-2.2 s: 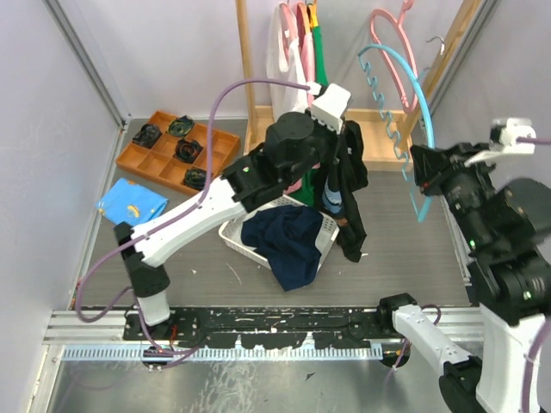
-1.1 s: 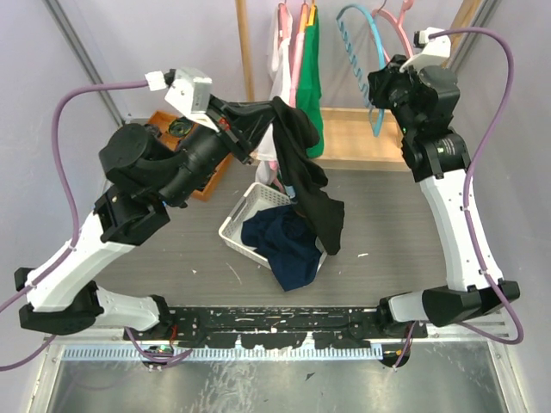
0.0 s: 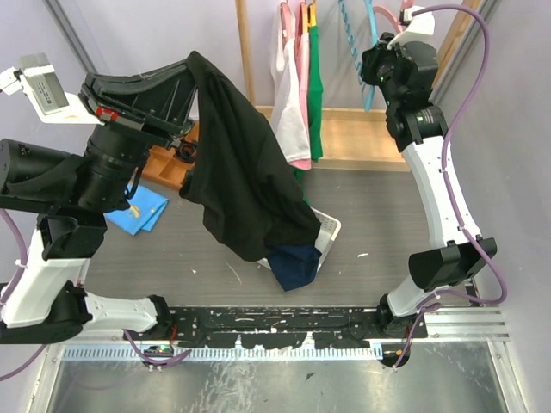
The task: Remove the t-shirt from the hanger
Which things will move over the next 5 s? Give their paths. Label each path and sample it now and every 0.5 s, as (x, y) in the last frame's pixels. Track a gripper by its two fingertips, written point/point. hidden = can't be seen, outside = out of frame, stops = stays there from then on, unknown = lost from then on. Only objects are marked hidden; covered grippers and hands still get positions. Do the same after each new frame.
black t-shirt: (245, 172) (250, 168) (245, 165) (246, 165) (243, 163) (239, 162) (259, 181) (277, 176) (263, 199) (256, 220) (277, 192)
blue hanger: (362, 43) (359, 45) (361, 47) (363, 49) (367, 50) (374, 52) stops
robot's left gripper: (201, 60)/(201, 60) (197, 50)/(197, 50) (196, 44)/(196, 44) (199, 44)/(199, 44) (195, 39)/(195, 39) (192, 33)/(192, 33) (255, 78)/(255, 78) (293, 61)/(293, 61) (259, 116)/(259, 116) (253, 165)/(253, 165) (305, 90)/(305, 90)
robot's right gripper: (367, 54)/(371, 55) (362, 62)/(366, 63) (365, 57)/(369, 58) (361, 61)/(365, 62) (359, 68)/(382, 74) (378, 82)/(407, 90) (379, 111)/(408, 117) (378, 118)/(406, 123) (375, 125)/(404, 130) (370, 135)/(398, 140) (370, 137)/(398, 142)

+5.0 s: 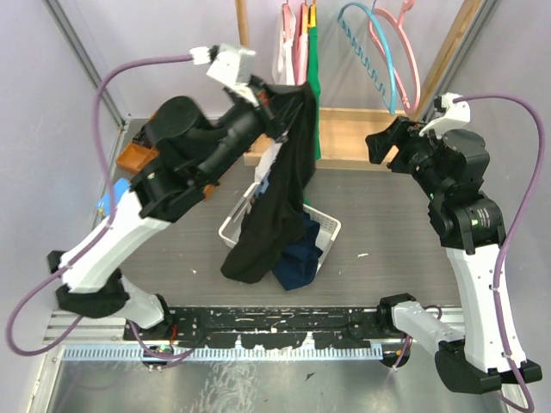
black t-shirt: (277, 191) (304, 187) (296, 202) (292, 218) (289, 233) (289, 235) (287, 235) (284, 235) stops
blue hanger: (373, 52) (373, 52) (373, 52) (373, 52) (373, 52) (373, 52) (373, 52) (373, 51) (384, 49) (416, 47) (447, 45)
pink hanger: (397, 53) (397, 53) (397, 53) (397, 53) (397, 53) (397, 53) (397, 53) (397, 53) (403, 52) (423, 49) (442, 46)
robot's left gripper: (307, 89)/(307, 89) (341, 76)/(341, 76) (283, 121)/(283, 121) (256, 174)/(256, 174) (273, 206)/(273, 206) (285, 234)/(285, 234) (275, 235)/(280, 235) (258, 206)/(282, 209) (227, 180)/(254, 187) (225, 165)/(256, 171) (224, 161)/(256, 165)
robot's right gripper: (370, 138)/(398, 142) (374, 145)/(403, 149) (371, 144)/(399, 149) (372, 147)/(400, 152) (372, 151)/(400, 156) (371, 160)/(400, 165) (371, 164)/(401, 170) (356, 162)/(382, 170) (340, 159)/(366, 166) (331, 143)/(354, 153) (316, 171)/(338, 177)

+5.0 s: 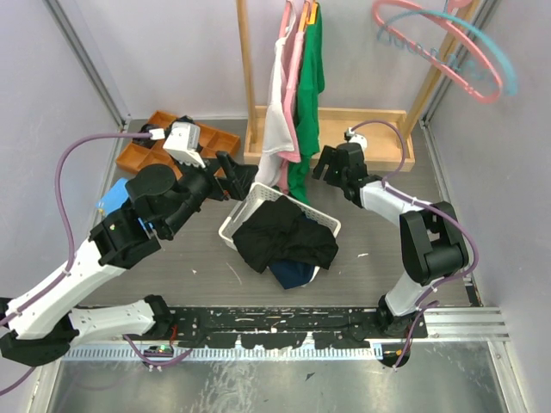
blue hanger: (448, 45) (437, 42) (434, 47) (433, 48) (434, 47) (435, 45) (434, 45) (434, 46) (438, 54) (442, 64) (432, 70)
pink hanger: (442, 46) (447, 49) (445, 51) (445, 51) (446, 50) (446, 49) (446, 50) (447, 51) (449, 59) (453, 69) (453, 75)
yellow hanger: (312, 33) (312, 33) (312, 33) (312, 33) (312, 33) (312, 33) (312, 33) (312, 34) (312, 40) (313, 46) (313, 48)
wooden clothes rack: (344, 82) (344, 82) (344, 82) (344, 82) (344, 82) (344, 82) (344, 82) (345, 83) (347, 88) (348, 95) (349, 96)
robot's left gripper: (224, 161)/(256, 165) (225, 160)/(258, 164) (225, 153)/(258, 157) (225, 141)/(259, 145) (224, 140)/(258, 144) (221, 139)/(255, 144) (216, 139)/(250, 144) (210, 140)/(244, 145) (209, 142)/(242, 147) (208, 142)/(242, 148) (216, 139)/(250, 146)
robot's right gripper: (316, 171)/(338, 177) (316, 157)/(338, 163) (322, 137)/(343, 143) (320, 145)/(341, 150) (318, 150)/(339, 154) (319, 151)/(341, 154) (317, 153)/(339, 155) (315, 156)/(338, 157) (314, 170)/(338, 173) (316, 162)/(340, 164) (324, 137)/(353, 142)

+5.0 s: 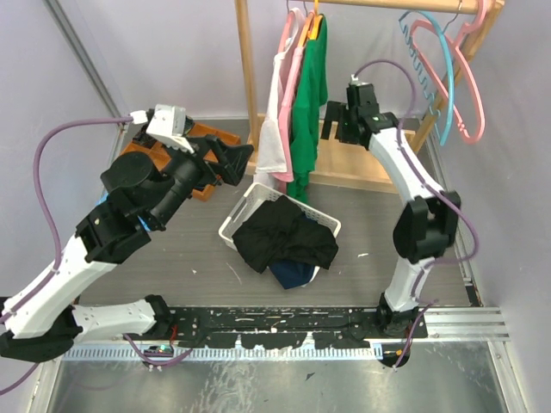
pink hanger: (453, 75) (449, 71) (454, 69) (446, 69) (446, 69) (442, 69) (443, 70) (444, 71) (445, 72) stops
green t-shirt: (306, 109) (306, 109) (306, 109) (306, 109) (306, 109) (306, 109) (308, 110) (310, 111) (313, 111) (315, 112) (318, 113)
yellow hanger: (313, 48) (313, 48) (313, 48) (313, 48) (313, 48) (313, 48) (314, 48) (317, 48) (320, 48) (323, 47) (325, 46)
robot's left gripper: (217, 138)/(251, 145) (217, 133)/(251, 140) (223, 140)/(257, 144) (224, 150)/(257, 156) (225, 156)/(257, 164) (221, 158)/(252, 167) (221, 159)/(252, 169) (219, 159)/(251, 169) (218, 158)/(251, 168) (218, 158)/(251, 168) (221, 156)/(254, 165)
robot's right gripper: (325, 136)/(353, 141) (343, 105)/(374, 112) (341, 81)/(373, 88) (294, 82)/(327, 86) (303, 79)/(336, 85) (297, 83)/(327, 89) (305, 82)/(331, 88) (306, 76)/(325, 79) (318, 76)/(326, 77) (319, 72)/(324, 73) (324, 66)/(328, 66)

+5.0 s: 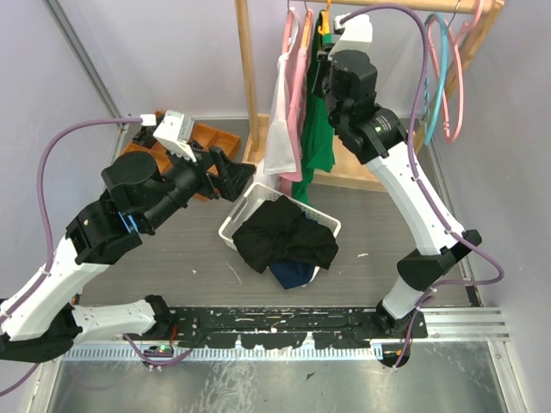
green t-shirt: (318, 113) (324, 115) (338, 123) (353, 132) (372, 135) (382, 140) (374, 159) (374, 164) stops
yellow hanger: (325, 46) (335, 45) (352, 58) (370, 69) (396, 66) (405, 68) (382, 90) (381, 96) (382, 99) stops
pink t-shirt: (295, 107) (296, 107) (297, 107) (300, 109) (304, 112) (306, 114) stops
robot's left gripper: (222, 156)/(254, 165) (228, 151)/(261, 160) (247, 120)/(281, 131) (293, 102)/(327, 114) (312, 88)/(346, 99) (323, 81)/(357, 91) (328, 76)/(362, 82) (324, 76)/(355, 79) (327, 72)/(359, 74) (342, 73)/(342, 73) (367, 74)/(367, 74)
robot's right gripper: (324, 65)/(329, 66) (335, 66)/(340, 67) (357, 89)/(362, 89) (381, 109)/(387, 109) (405, 119)/(410, 119) (417, 119)/(422, 119) (397, 139)/(402, 138) (401, 145)/(406, 144) (401, 150)/(406, 148) (403, 152)/(408, 150) (398, 149)/(403, 148)

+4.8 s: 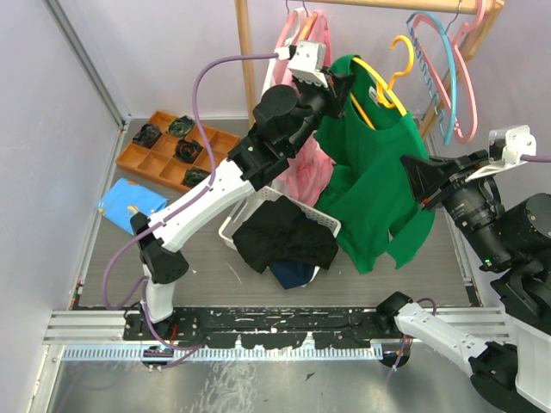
green t-shirt: (375, 168) (371, 164) (371, 163) (370, 173) (369, 176) (368, 177) (367, 174) (367, 171) (364, 165) (359, 166) (355, 168)
yellow hanger: (382, 103) (383, 96) (384, 97) (378, 110) (374, 113) (369, 110) (358, 100) (351, 93) (341, 83) (341, 75) (344, 71)
pink t-shirt: (306, 116) (304, 116) (304, 116) (304, 116) (304, 116) (304, 116) (302, 116) (301, 116) (299, 116) (294, 115) (291, 114)
robot's left gripper: (352, 76)/(352, 76) (373, 91)/(373, 91) (352, 82)/(378, 98) (368, 80)/(393, 97) (380, 86)/(385, 90) (374, 87)/(374, 87) (360, 65)/(360, 65) (354, 61)/(354, 61) (338, 49)/(338, 49) (324, 35)/(324, 35) (337, 45)/(337, 45)
robot's right gripper: (401, 153)/(406, 151) (395, 144)/(401, 143) (396, 144)/(401, 144) (392, 154)/(397, 153) (387, 158)/(392, 156) (385, 158)/(401, 153) (400, 182)/(417, 176) (397, 197)/(405, 195) (412, 204)/(412, 204) (405, 219)/(405, 219) (423, 195)/(433, 197)

